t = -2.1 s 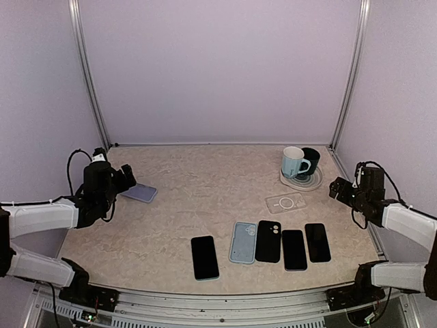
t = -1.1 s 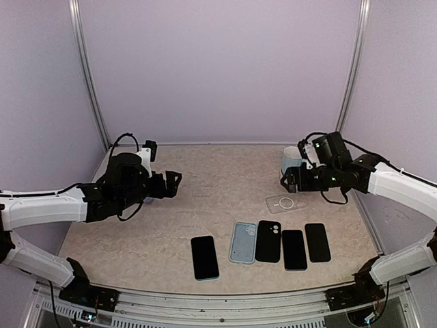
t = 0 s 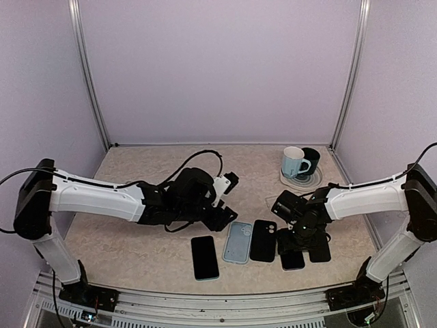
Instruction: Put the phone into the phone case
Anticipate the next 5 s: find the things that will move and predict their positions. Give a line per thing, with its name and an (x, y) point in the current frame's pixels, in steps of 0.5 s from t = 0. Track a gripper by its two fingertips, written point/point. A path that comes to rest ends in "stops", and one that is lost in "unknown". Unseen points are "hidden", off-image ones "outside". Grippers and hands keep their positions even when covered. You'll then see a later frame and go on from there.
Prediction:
black phone with silver edge: (291, 249) (295, 243) (264, 228) (264, 236) (271, 231) (278, 226) (282, 227) (282, 227) (283, 228) stops
black phone case: (264, 241) (264, 241) (264, 241) (264, 241) (271, 236) (279, 231) stops
robot's left gripper: (223, 205)/(236, 217) (226, 228)/(233, 234) (201, 218)/(213, 224) (222, 222)/(232, 232) (238, 239)/(245, 249) (235, 228)/(243, 237) (232, 225)/(241, 234) stops
robot's right gripper: (280, 251)/(299, 249) (285, 243)/(304, 241) (254, 223)/(275, 224) (256, 231)/(275, 234) (270, 223)/(288, 220) (269, 222)/(287, 219) (272, 228)/(291, 225) (273, 226)/(292, 221) (274, 232)/(292, 228) (270, 231)/(296, 227) (270, 236)/(295, 233)

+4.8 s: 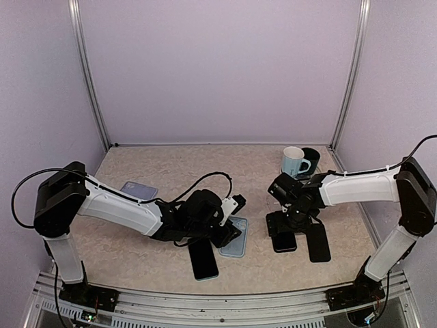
black phone with silver edge: (281, 231) (281, 231) (278, 221) (272, 208) (266, 204) (258, 210) (250, 200) (250, 197) (256, 179) (259, 189) (258, 189)
black phone case: (281, 232) (281, 232) (278, 221) (272, 208) (266, 204) (258, 210) (250, 200) (250, 197) (256, 179) (259, 189) (258, 189)
robot's left gripper: (231, 224)/(240, 233) (231, 224)/(239, 233) (244, 200)/(259, 201) (253, 199)/(265, 198) (262, 188)/(264, 187) (252, 196)/(254, 197) (251, 186)/(251, 188) (245, 179)/(248, 203) (256, 196)/(256, 199) (256, 206)/(256, 209) (255, 205)/(256, 208)
robot's right gripper: (270, 232)/(297, 229) (272, 234)/(292, 232) (268, 230)/(287, 225) (261, 212)/(279, 204) (257, 212)/(275, 202) (254, 206)/(270, 186) (255, 215)/(255, 201) (252, 203)/(252, 201) (257, 187)/(256, 184) (265, 171)/(263, 162) (262, 170)/(262, 168)

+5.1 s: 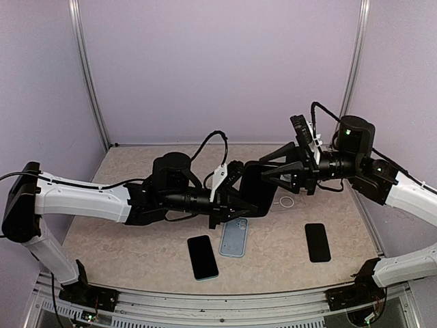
black phone with silver edge: (258, 189) (252, 181) (269, 212) (273, 230) (275, 238) stops
black phone case: (258, 189) (252, 181) (269, 212) (273, 230) (275, 238) stops
all-black phone: (318, 243) (318, 243) (318, 243) (318, 243) (318, 243) (322, 248) (319, 251) (313, 244) (267, 193) (256, 177) (245, 198)
robot's left gripper: (255, 205)/(256, 208) (252, 199)/(253, 202) (207, 168)/(226, 174) (200, 192)/(223, 196) (204, 204)/(227, 215) (207, 216)/(222, 227) (208, 217)/(223, 228) (208, 215)/(223, 226) (231, 152)/(235, 187) (243, 152)/(229, 189) (235, 162)/(218, 195)
robot's right gripper: (263, 175)/(261, 162) (259, 182)/(259, 181) (274, 209)/(275, 209) (278, 230)/(287, 233) (300, 232)/(325, 232) (306, 237)/(324, 236) (301, 251)/(327, 248) (305, 244)/(321, 241) (264, 191)/(267, 180) (259, 187)/(255, 170) (249, 208)/(244, 190)

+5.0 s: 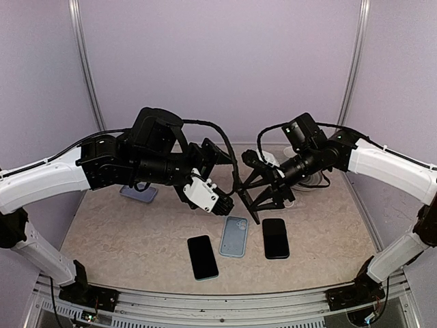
all-black phone: (246, 197) (239, 205) (235, 211) (238, 214) (251, 207) (249, 195) (245, 183) (260, 187) (269, 194) (263, 200) (246, 225)
light blue phone case: (234, 237) (234, 237) (234, 237) (234, 237) (234, 237) (234, 237) (234, 237) (234, 237) (237, 238) (244, 241) (244, 241)
robot's left gripper: (235, 161)/(218, 195) (232, 178)/(220, 198) (231, 193)/(223, 204) (226, 206)/(225, 208) (245, 199)/(245, 201) (233, 185)/(233, 188) (231, 177)/(232, 192) (213, 208)/(216, 210) (220, 232)/(221, 232) (230, 248)/(230, 249) (213, 217)/(219, 218)
robot's right gripper: (249, 207)/(245, 189) (241, 218)/(235, 198) (236, 220)/(229, 199) (239, 225)/(233, 195) (254, 197)/(259, 171) (255, 203)/(258, 179) (245, 192)/(245, 191) (263, 181)/(264, 181) (268, 198)/(269, 198) (261, 202)/(262, 202) (242, 229)/(243, 229)

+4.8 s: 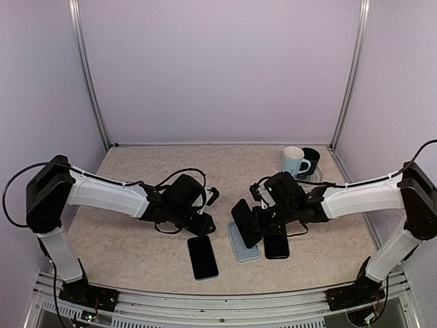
all-black phone: (247, 223) (244, 228) (242, 233) (242, 236) stops
robot's left gripper: (210, 228)/(215, 230) (217, 223)/(222, 224) (221, 235)/(225, 237) (227, 241)/(229, 242) (227, 241)/(229, 242) (226, 240)/(229, 242) (227, 241)/(230, 242) (226, 240)/(228, 241) (208, 202)/(215, 204) (202, 205)/(210, 207) (203, 209)/(210, 211)
robot's right gripper: (245, 225)/(246, 225) (241, 231)/(242, 231) (241, 237)/(242, 237) (237, 238)/(238, 238) (237, 238)/(252, 239) (248, 235)/(259, 233) (252, 238)/(253, 238) (248, 237)/(253, 236) (232, 236)/(260, 230) (230, 246)/(257, 239) (232, 247)/(252, 240)

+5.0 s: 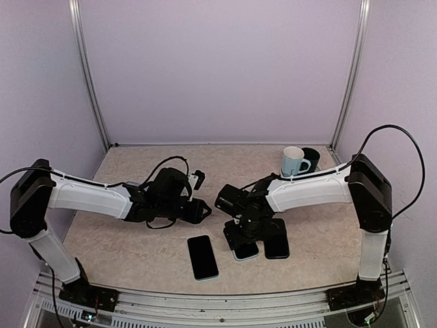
robot's left gripper: (203, 210)/(211, 212) (209, 212)/(222, 211) (212, 219)/(225, 215) (211, 221)/(221, 220) (216, 232)/(221, 232) (219, 234)/(221, 235) (217, 233)/(222, 233) (216, 231)/(221, 231) (216, 230)/(221, 230) (216, 229)/(221, 230) (213, 224)/(219, 225)
robot's right gripper: (232, 247)/(252, 240) (234, 245)/(253, 237) (235, 239)/(253, 232) (246, 227)/(257, 224) (252, 240)/(256, 239) (250, 242)/(250, 242) (250, 245)/(250, 245) (243, 235)/(248, 233) (235, 221)/(240, 219) (238, 224)/(239, 224) (238, 225)/(242, 223)

